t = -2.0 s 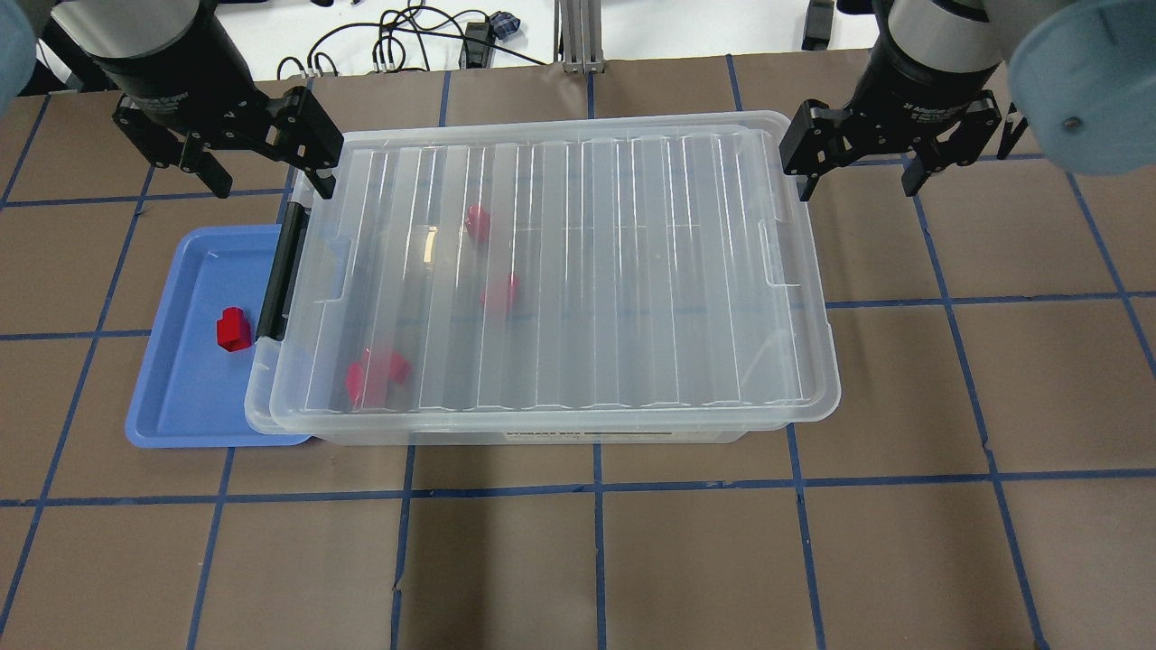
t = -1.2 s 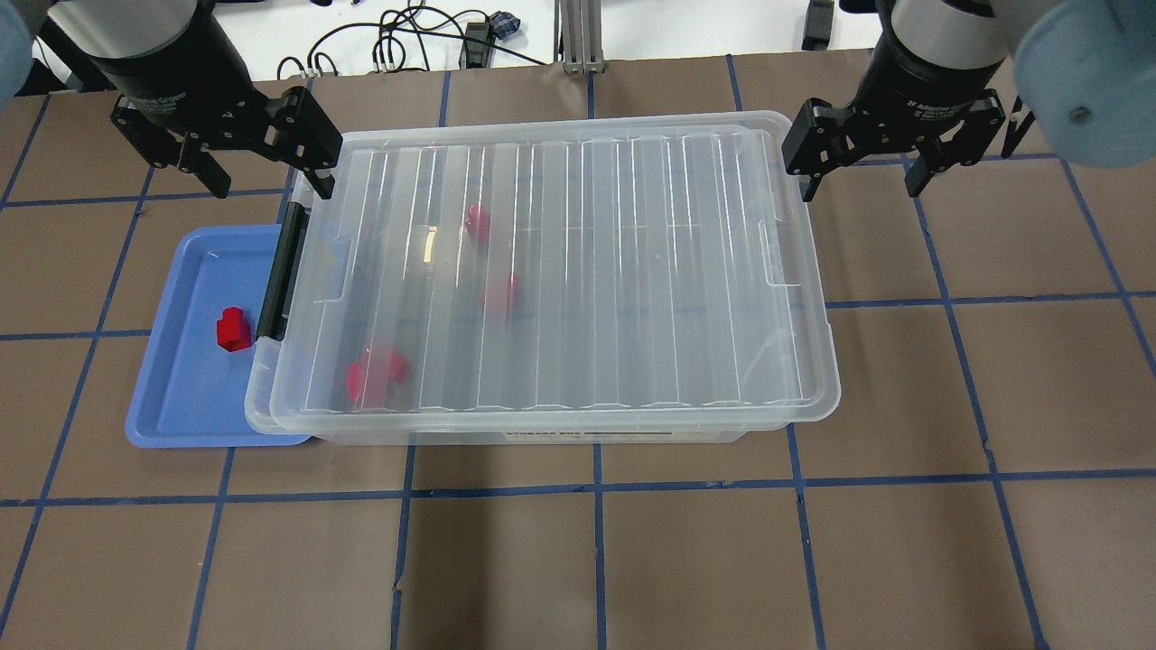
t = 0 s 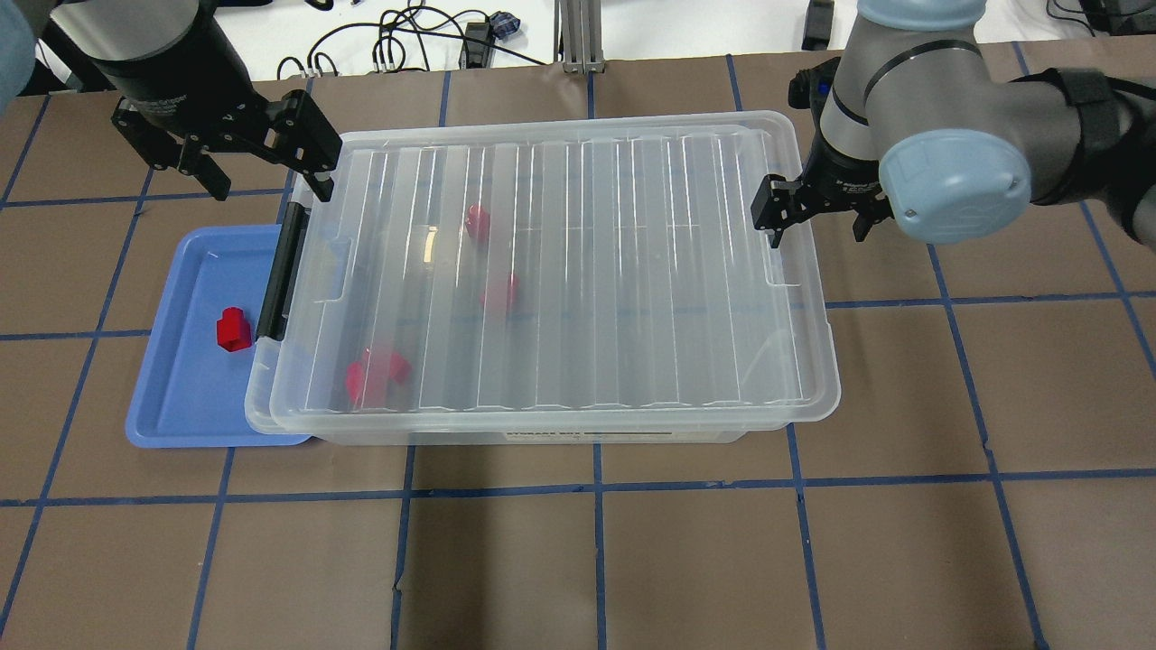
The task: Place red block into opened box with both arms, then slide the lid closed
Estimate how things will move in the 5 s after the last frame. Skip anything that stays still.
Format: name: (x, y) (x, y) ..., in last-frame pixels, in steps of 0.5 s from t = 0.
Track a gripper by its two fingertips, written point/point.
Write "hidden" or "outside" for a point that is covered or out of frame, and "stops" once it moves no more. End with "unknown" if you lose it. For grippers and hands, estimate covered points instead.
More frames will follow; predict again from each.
clear plastic lid: (555, 274) (567, 274) (625, 271) (668, 267) (697, 265) (709, 265) stops
red block: (233, 330) (233, 330) (233, 330) (233, 330) (233, 330) (233, 330) (233, 330) (233, 332) (217, 312) (170, 259) (244, 223)
robot's left gripper: (228, 191)/(323, 191) (182, 186)/(278, 181) (112, 244)/(189, 220) (126, 301)/(188, 278) (158, 320)/(216, 299) (184, 332)/(239, 317) (199, 341)/(253, 327) (212, 343)/(256, 331) (210, 321)/(233, 316) (163, 256)/(190, 250) (260, 233)/(289, 227)
robot's right gripper: (774, 242)/(852, 236) (796, 248)/(875, 239) (857, 245)/(938, 235) (907, 241)/(991, 235) (937, 242)/(1022, 236) (946, 241)/(1032, 236) (951, 241)/(1039, 236) (957, 223)/(1048, 217) (894, 166)/(991, 158) (824, 174)/(922, 172) (817, 179)/(914, 178)

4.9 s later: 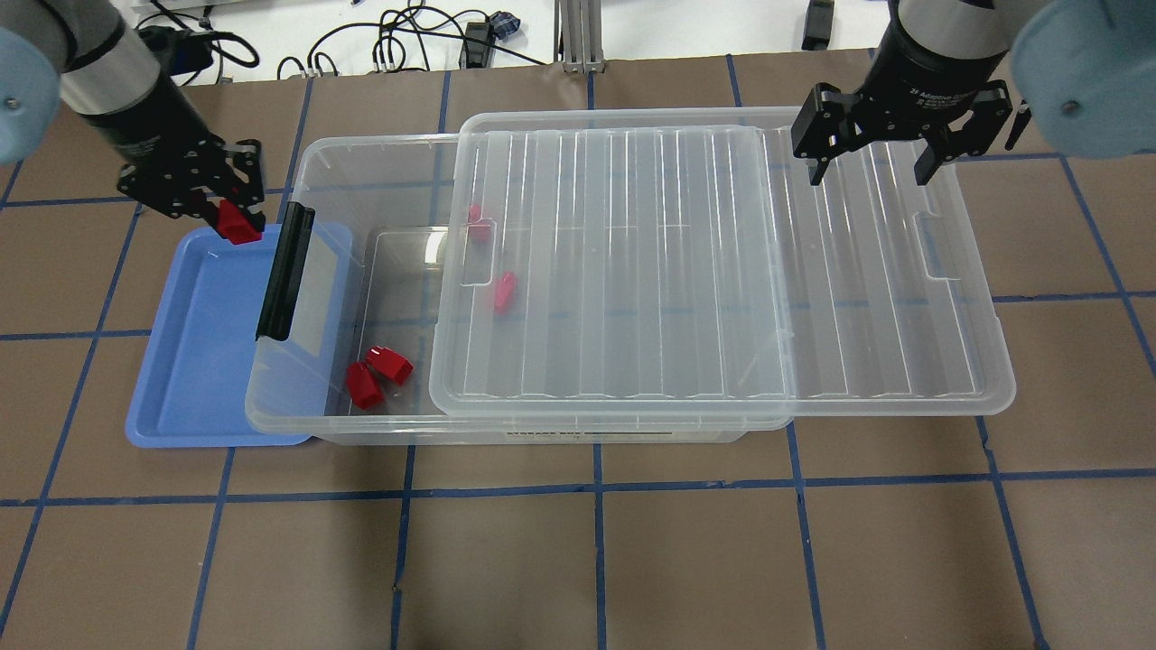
red block: (237, 222) (301, 234) (380, 268) (386, 276) (397, 296) (406, 308) stops
robot's left gripper: (247, 232)/(276, 226) (344, 258)/(370, 252) (373, 273)/(397, 267) (375, 278)/(398, 274) (385, 294)/(408, 291) (375, 289)/(407, 284) (333, 246)/(400, 237) (292, 218)/(370, 208) (248, 200)/(340, 195) (225, 202)/(321, 199) (230, 209)/(325, 206)

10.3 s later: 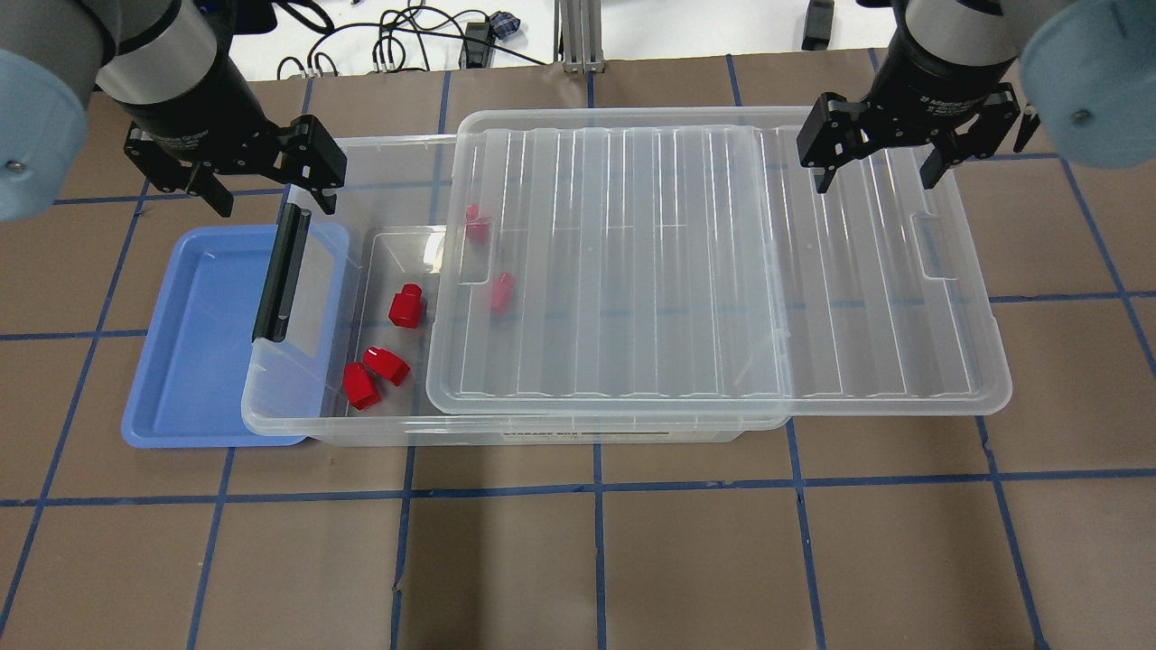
clear plastic lid: (710, 265) (710, 265) (710, 265) (710, 265) (710, 265) (700, 265) (670, 263) (631, 262) (584, 261) (561, 260) (560, 260)
robot's right gripper: (823, 185)/(921, 181) (823, 185)/(921, 181) (850, 181)/(948, 176) (1014, 198)/(1110, 189) (1011, 261)/(1096, 255) (992, 277)/(1074, 273) (958, 275)/(1037, 273) (891, 267)/(969, 263) (836, 263)/(912, 254) (814, 256)/(889, 245) (833, 206)/(913, 195)

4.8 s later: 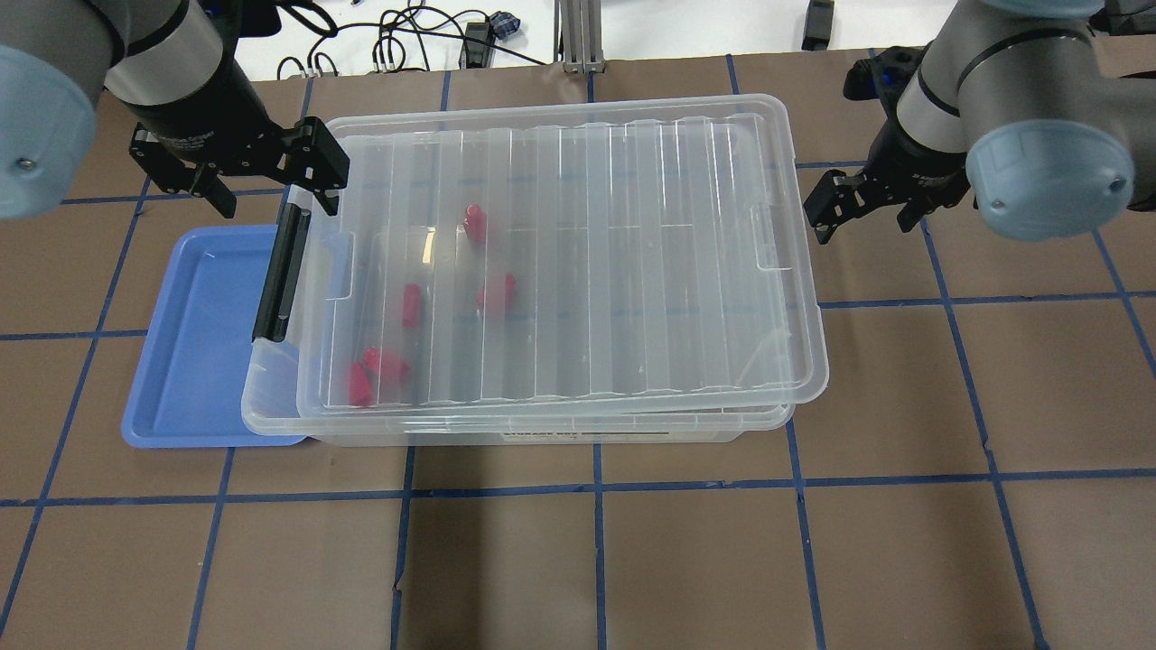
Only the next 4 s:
robot's right gripper: (821, 238)/(897, 228) (843, 163)/(935, 155) (771, 158)/(869, 147) (763, 167)/(860, 154) stops

